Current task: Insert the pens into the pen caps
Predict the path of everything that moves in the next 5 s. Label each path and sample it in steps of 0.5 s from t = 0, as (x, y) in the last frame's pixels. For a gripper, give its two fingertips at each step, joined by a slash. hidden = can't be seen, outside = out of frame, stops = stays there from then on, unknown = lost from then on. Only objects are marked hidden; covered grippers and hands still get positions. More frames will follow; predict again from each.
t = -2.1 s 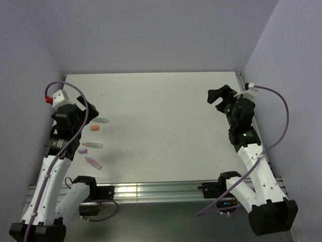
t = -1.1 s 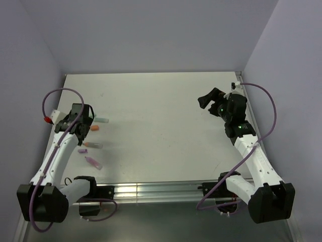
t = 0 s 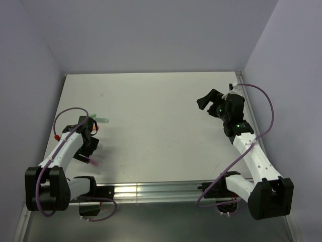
pink highlighter pen: (92, 162) (92, 162) (92, 161) (94, 157) (105, 134) (123, 120) (132, 120) (139, 119) (143, 119) stops
robot's left gripper: (87, 162)/(93, 150) (88, 163)/(94, 151) (92, 164)/(95, 158) (93, 161)/(95, 158) (102, 136)/(104, 133) (121, 120)/(124, 118) (130, 120)/(133, 118) (138, 119)/(141, 117) (142, 121)/(145, 119) (143, 121)/(146, 119) (135, 120)/(144, 115)
robot's right gripper: (198, 100)/(210, 106) (198, 100)/(210, 106) (198, 100)/(210, 106) (198, 100)/(210, 106) (179, 106)/(188, 107) (157, 114)/(159, 114) (149, 120)/(151, 119) (143, 128)/(148, 126) (142, 128)/(147, 126) stops

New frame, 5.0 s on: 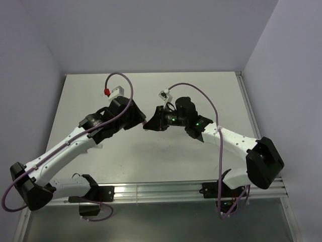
pink highlighter pen: (143, 120) (140, 118) (139, 116) (139, 115) (140, 115) (142, 115) (142, 115) (142, 117) (145, 118) (156, 114) (166, 117)
robot's left gripper: (136, 120)/(144, 116) (126, 113)/(135, 110) (132, 109)/(138, 108) (136, 111)/(139, 110) (138, 110)/(139, 110) (141, 110)/(142, 110) (141, 111)/(142, 111) (141, 113)/(142, 113) (140, 114)/(141, 113) (122, 110)/(124, 108) (95, 130)/(97, 125)
robot's right gripper: (143, 127)/(144, 127) (141, 126)/(142, 126) (140, 124)/(140, 124) (140, 124)/(140, 124) (140, 124)/(140, 124) (138, 126)/(138, 125) (138, 126)/(138, 126) (138, 125)/(138, 125) (138, 126)/(139, 126) (151, 119)/(152, 119) (162, 122)/(163, 122)

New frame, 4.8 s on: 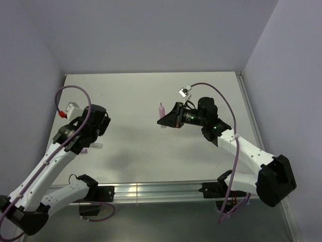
pink highlighter pen: (163, 115) (170, 118) (171, 118) (171, 118) (171, 118) (171, 118) (171, 118) (165, 122) (153, 124) (143, 123) (137, 121)
purple pen cap: (82, 151) (82, 151) (82, 151) (82, 151) (82, 151) (82, 151) (81, 152) (77, 112) (112, 92) (124, 93) (132, 94)
robot's left gripper: (104, 123)/(107, 117) (89, 143)/(91, 137) (81, 153)/(82, 147) (80, 153)/(81, 147) (80, 155)/(81, 148) (81, 157)/(82, 150) (80, 155)/(81, 152) (72, 116)/(74, 112) (112, 91)/(114, 90) (125, 93)/(126, 94) (134, 93)/(134, 94)
robot's right gripper: (157, 122)/(159, 121) (165, 123)/(166, 124) (166, 123)/(167, 123) (166, 124)/(167, 124) (166, 124)/(167, 124) (166, 124)/(167, 124) (166, 124)/(167, 124) (162, 128)/(164, 128) (150, 130)/(151, 129) (137, 136)/(138, 134) (133, 128)/(134, 126)

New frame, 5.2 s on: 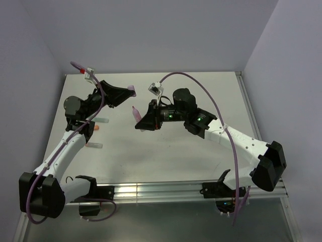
pink highlighter pen: (138, 119) (140, 116) (141, 114) (141, 114) (142, 114) (142, 114) (143, 113) (144, 112) (146, 111) (147, 112) (148, 114)
purple pen cap: (132, 91) (132, 92) (132, 94) (133, 94) (135, 95) (136, 96) (138, 97) (140, 97) (142, 98) (144, 100) (145, 102)
robot's left gripper: (133, 90)/(134, 91) (134, 93)/(134, 93) (134, 93)/(134, 93) (135, 93)/(135, 94) (137, 95)/(137, 95) (138, 96)/(138, 96) (139, 97)/(139, 97) (142, 96)/(142, 96) (143, 98)/(144, 98) (146, 100)/(147, 100) (147, 101)/(148, 102)
robot's right gripper: (135, 127)/(136, 126) (138, 122)/(139, 121) (138, 122)/(139, 121) (138, 122)/(139, 121) (138, 122)/(140, 121) (139, 122)/(140, 120) (140, 121)/(141, 119) (141, 120)/(142, 119) (142, 118)/(144, 117) (144, 119)/(145, 117) (144, 120)/(145, 119)

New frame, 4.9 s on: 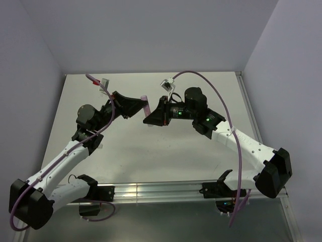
purple pen cap: (145, 101) (146, 102) (147, 103) (149, 99) (150, 96) (148, 97) (145, 100) (143, 102) (143, 103) (145, 103) (148, 103)
robot's left gripper: (146, 101)/(147, 102) (148, 102)/(149, 103) (148, 103)/(150, 104) (149, 105)/(152, 109) (143, 102)/(148, 109) (138, 92)/(143, 98) (143, 92)/(144, 99) (145, 95)/(145, 100) (148, 99)/(148, 100) (150, 100)/(151, 101) (153, 100)/(153, 101)

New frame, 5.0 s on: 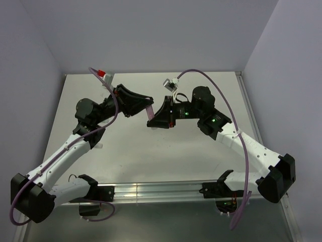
pink highlighter pen: (151, 115) (153, 116) (156, 116) (157, 116) (159, 117) (160, 118) (160, 117) (161, 107) (162, 99) (165, 98) (164, 101)
purple pen cap: (148, 103) (150, 104) (152, 105) (153, 105) (154, 106) (155, 107) (155, 105) (158, 95) (161, 90) (165, 91) (163, 94)
robot's left gripper: (153, 100)/(153, 101) (155, 101)/(156, 102) (157, 101)/(157, 103) (157, 102)/(158, 103) (158, 103)/(159, 105) (161, 103)/(162, 105) (160, 105)/(161, 106) (148, 84)/(156, 84) (114, 73)/(123, 68) (108, 84)/(117, 78) (106, 87)/(114, 82)
robot's right gripper: (147, 123)/(147, 121) (149, 124)/(150, 122) (152, 123)/(152, 122) (154, 123)/(154, 122) (156, 123)/(156, 122) (156, 123)/(156, 122) (157, 125)/(157, 124) (156, 111)/(157, 111) (157, 103)/(159, 103) (162, 101)/(165, 102) (164, 104)/(167, 105)

